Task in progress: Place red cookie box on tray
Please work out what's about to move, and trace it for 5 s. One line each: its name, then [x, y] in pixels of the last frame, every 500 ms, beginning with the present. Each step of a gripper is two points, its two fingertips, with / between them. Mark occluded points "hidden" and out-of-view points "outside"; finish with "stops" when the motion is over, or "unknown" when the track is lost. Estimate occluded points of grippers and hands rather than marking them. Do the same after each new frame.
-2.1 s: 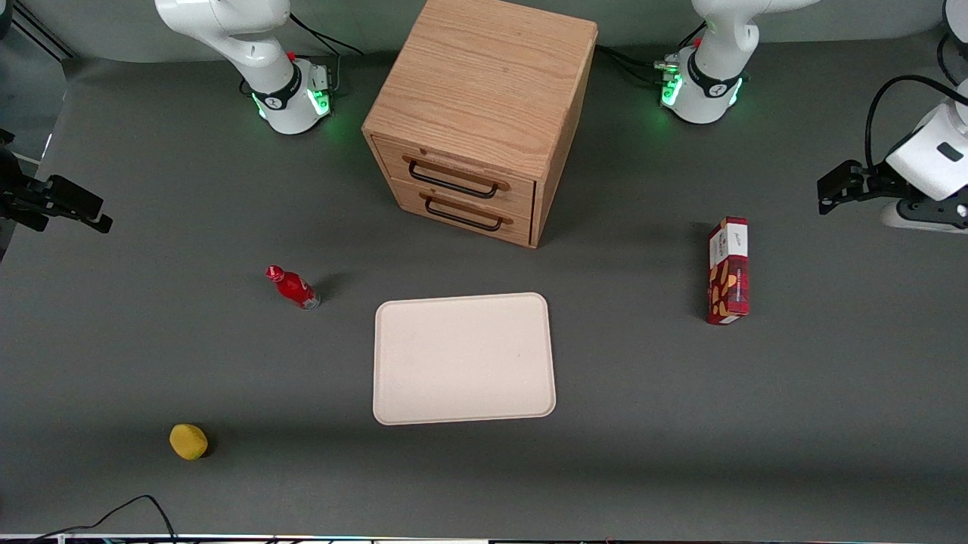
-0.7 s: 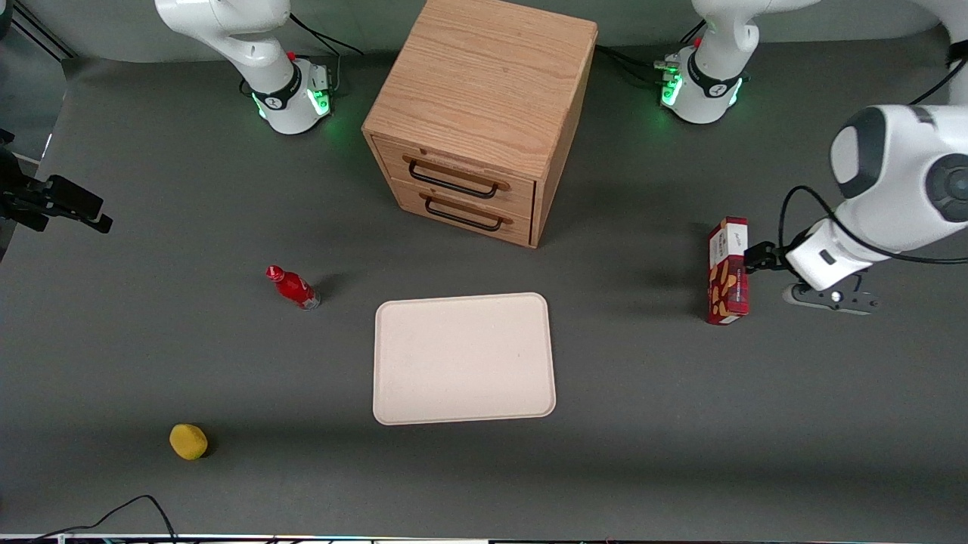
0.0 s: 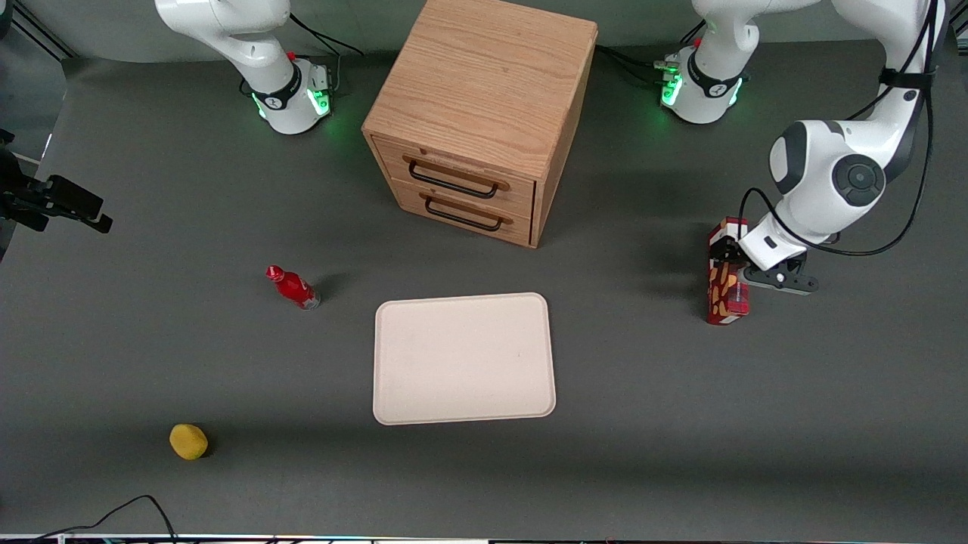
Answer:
red cookie box: [728, 270] [728, 270] [730, 271] [740, 275] [824, 260] [836, 260] [703, 276] [604, 318] [563, 327] [540, 326] [517, 325]
gripper: [716, 264]/[759, 272] [707, 262]/[748, 269] [711, 267]/[732, 271] [730, 273]/[742, 276] [827, 256]/[839, 258] [834, 259]/[847, 260] [686, 273]/[698, 273] [574, 321]/[585, 321] [566, 311]/[576, 309] [531, 297]/[541, 295] [508, 324]/[517, 321]

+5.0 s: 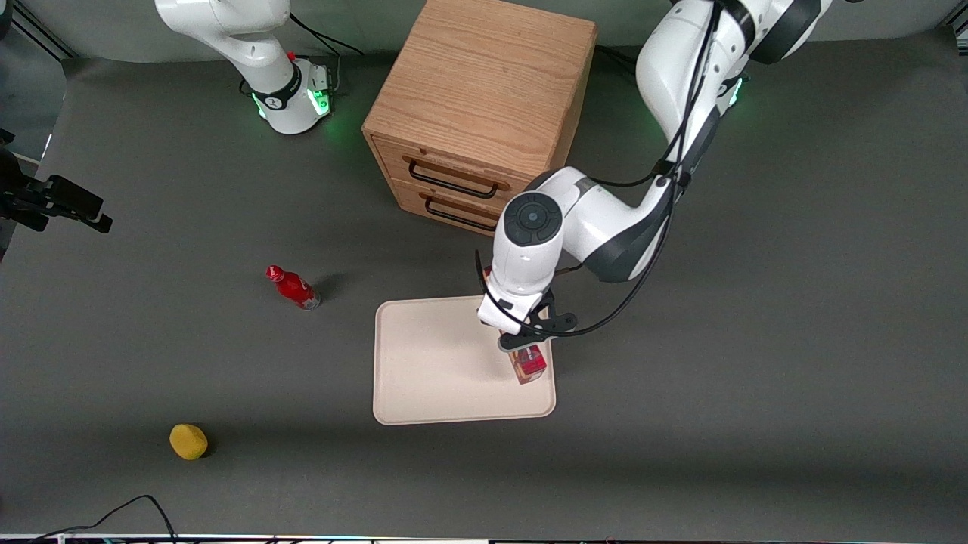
gripper: [508, 324]/[517, 321] [505, 335]/[513, 332] [503, 337]/[512, 335] [506, 342]/[514, 340] [501, 346]/[525, 340] [503, 352]/[545, 341] [538, 327]/[586, 317] [650, 272]/[709, 262] [791, 233]/[857, 222] [839, 220]/[906, 212] [843, 188]/[909, 181]

